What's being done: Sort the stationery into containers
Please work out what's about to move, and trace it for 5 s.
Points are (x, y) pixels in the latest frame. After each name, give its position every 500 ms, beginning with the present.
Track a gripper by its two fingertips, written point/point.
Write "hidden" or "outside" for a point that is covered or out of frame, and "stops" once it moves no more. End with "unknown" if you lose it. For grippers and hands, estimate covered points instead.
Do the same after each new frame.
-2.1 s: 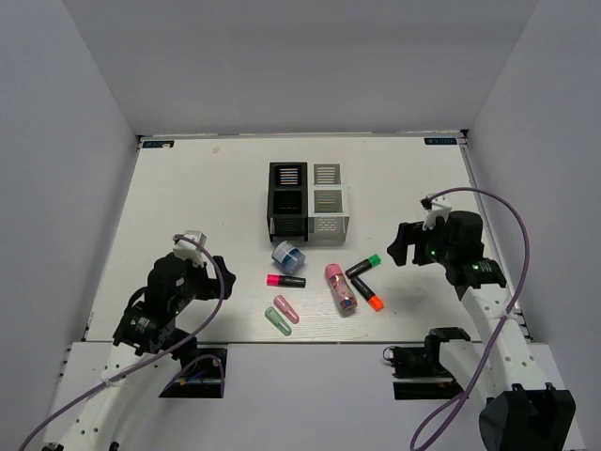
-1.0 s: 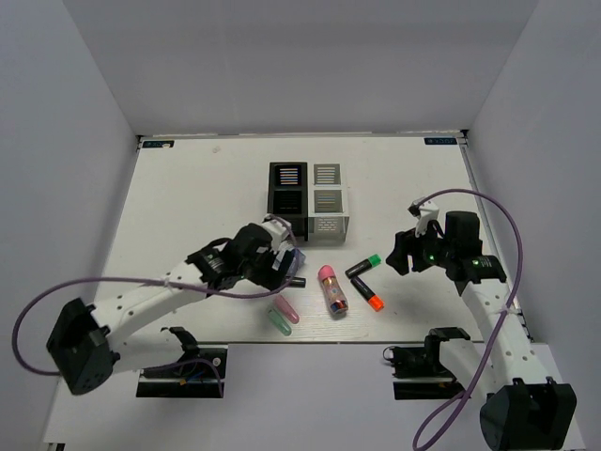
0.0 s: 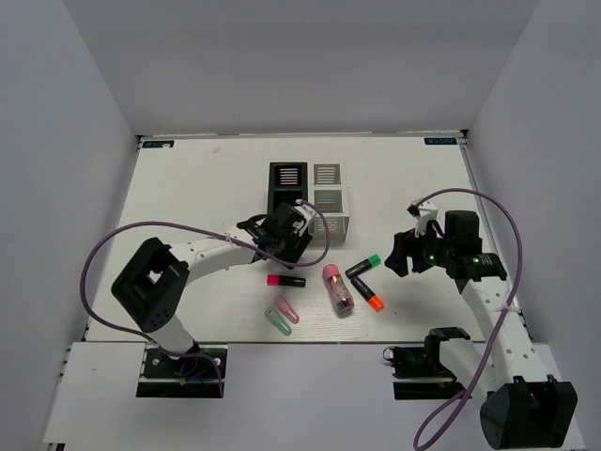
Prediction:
blue jar: hidden (299, 248) (321, 215) (329, 214) (329, 215) (328, 217) (326, 213) (323, 203) (312, 187) (290, 173) (287, 172)
robot's left gripper: (274, 246)/(293, 259) (285, 245)/(308, 251) (311, 222)/(333, 212) (317, 221)/(339, 209) (323, 221)/(345, 209) (322, 223)/(343, 210) (317, 218)/(339, 202) (307, 209)/(329, 191) (228, 193)/(250, 171) (209, 257)/(237, 243) (210, 279)/(238, 266)
robot's right gripper: (386, 262)/(405, 253) (370, 275)/(381, 252) (347, 221)/(359, 197) (334, 230)/(347, 206) (330, 225)/(345, 203) (330, 222)/(341, 205) (326, 216)/(337, 199) (321, 205)/(332, 190) (306, 183)/(317, 169) (281, 177)/(291, 162) (280, 172)/(292, 157)

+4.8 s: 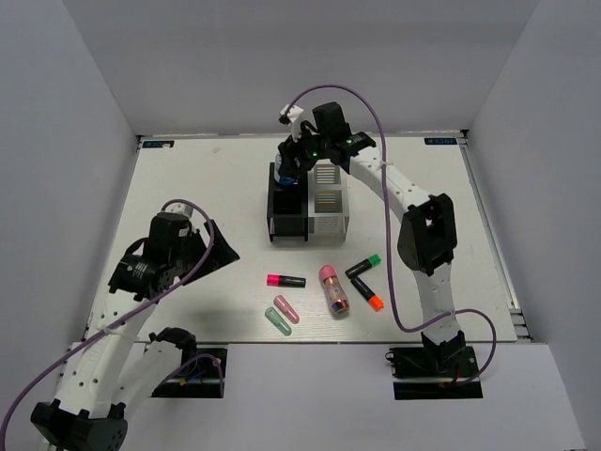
clear tube with pink cap: (334, 289) (334, 289) (334, 289) (334, 289) (334, 289) (334, 289) (334, 289) (334, 291) (318, 245) hidden (326, 149)
robot's left gripper: (209, 270)/(237, 256) (211, 284)/(238, 271) (228, 286)/(243, 281) (241, 289)/(269, 288) (236, 290)/(265, 286) (230, 296)/(259, 290) (228, 300)/(257, 293) stops
robot's right gripper: (279, 172)/(291, 158) (280, 174)/(292, 159) (281, 181)/(294, 162) (307, 195)/(317, 182) (343, 289)/(359, 271) (324, 277)/(344, 263) (319, 282)/(339, 268) (322, 285)/(333, 276) (291, 253)/(298, 240) (302, 169)/(313, 157) (315, 140)/(329, 133)

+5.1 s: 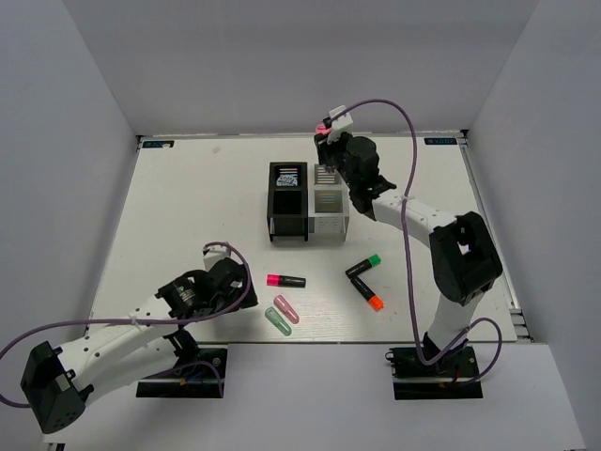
clear tube with pink cap: (326, 149) (328, 152) (325, 174) stops
pink-capped black highlighter: (286, 281) (286, 281) (286, 281) (286, 281) (286, 281) (286, 281) (286, 279) (290, 273) (299, 200) hidden hidden
robot's left gripper: (225, 303)/(255, 297) (226, 303)/(256, 297) (231, 302)/(255, 297) (256, 273)/(283, 279) (265, 276)/(275, 292) (272, 272)/(281, 291) (279, 273)/(287, 290) (282, 281)/(286, 288) (296, 189)/(305, 194) (292, 179)/(301, 181) (281, 188)/(291, 190)
robot's right gripper: (317, 139)/(331, 133) (319, 142)/(331, 137) (309, 163)/(330, 151) (330, 175)/(336, 166) (362, 297)/(361, 281) (361, 294)/(360, 278) (363, 290)/(362, 275) (364, 295)/(363, 267) (364, 290)/(366, 264) (365, 289)/(368, 264) (367, 286)/(372, 261)

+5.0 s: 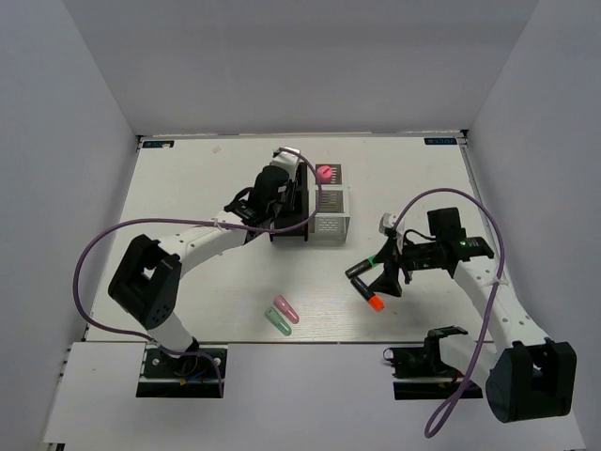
green-capped black highlighter: (362, 266) (362, 266) (362, 266) (362, 266) (364, 267) (370, 272) hidden hidden (298, 189) (293, 204) (291, 210)
robot's left gripper: (281, 188)/(291, 190) (282, 191)/(292, 194) (244, 244)/(273, 254) (224, 285)/(252, 295) (224, 286)/(252, 296) (224, 286)/(252, 295) (219, 289)/(248, 299) (217, 293)/(245, 302) (217, 293)/(245, 302) (225, 295)/(237, 299) (236, 287)/(264, 293)
robot's right gripper: (367, 286)/(372, 261) (373, 270)/(373, 268) (385, 276)/(378, 252) (377, 264)/(367, 242) (372, 270)/(367, 262) (380, 267)/(376, 260) (345, 201)/(340, 194) (303, 178)/(297, 173) (312, 192)/(290, 179) (300, 186)/(300, 186) (370, 293)/(382, 272)

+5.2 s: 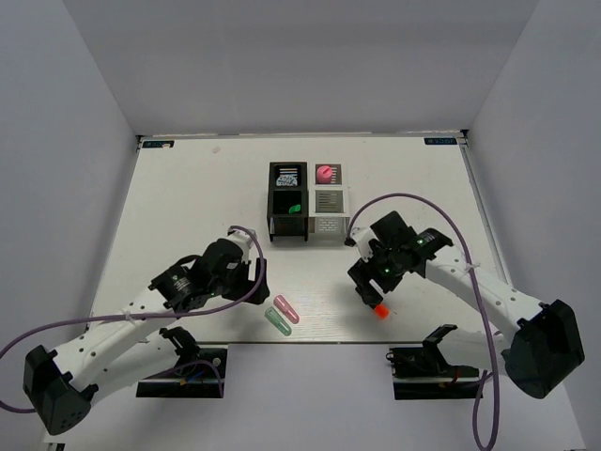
orange-capped black highlighter: (372, 302) (372, 302) (375, 301) (359, 267) (311, 207) (283, 197) (286, 199) hidden hidden hidden hidden
robot's left gripper: (240, 285)/(268, 292) (239, 283)/(266, 290) (236, 287)/(263, 294) (232, 289)/(259, 296) (228, 290)/(256, 297) (222, 291)/(251, 296) (235, 293)/(250, 295) (256, 297)/(277, 308) (277, 289)/(286, 292) (276, 304)/(289, 300) (283, 303)/(295, 298)
robot's right gripper: (364, 301)/(380, 282) (359, 291)/(372, 281) (364, 291)/(372, 283) (359, 294)/(363, 289) (289, 198)/(291, 192) (264, 185)/(266, 179) (271, 195)/(275, 182) (292, 200)/(297, 185) (360, 283)/(360, 281) (366, 270)/(369, 266) (370, 266)/(373, 261)

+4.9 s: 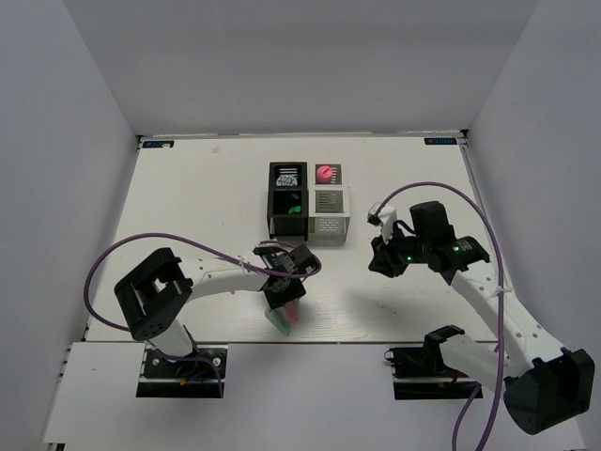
translucent pink case: (289, 309) (294, 308) (304, 297) (330, 232) hidden hidden hidden (330, 210) (330, 210) (330, 210) hidden
translucent green case: (278, 321) (278, 321) (278, 321) (278, 321) (278, 321) (278, 321) (278, 321) (278, 321) (278, 321) (297, 306) (323, 268)
robot's left gripper: (282, 303)/(297, 297) (286, 302)/(301, 297) (291, 301)/(299, 300) (330, 212)/(339, 214) (336, 172)/(344, 175) (318, 178)/(340, 185) (291, 217)/(307, 216) (242, 314)/(265, 304) (259, 318)/(280, 307) (282, 312)/(290, 310) (332, 198)/(341, 200)
robot's right gripper: (369, 267)/(373, 262) (372, 264)/(376, 259) (372, 265)/(384, 251) (373, 269)/(385, 254) (373, 270)/(385, 255) (374, 270)/(388, 254) (374, 272)/(390, 255) (383, 266)/(383, 266) (386, 265)/(386, 265) (379, 270)/(397, 257) (382, 269)/(386, 265)

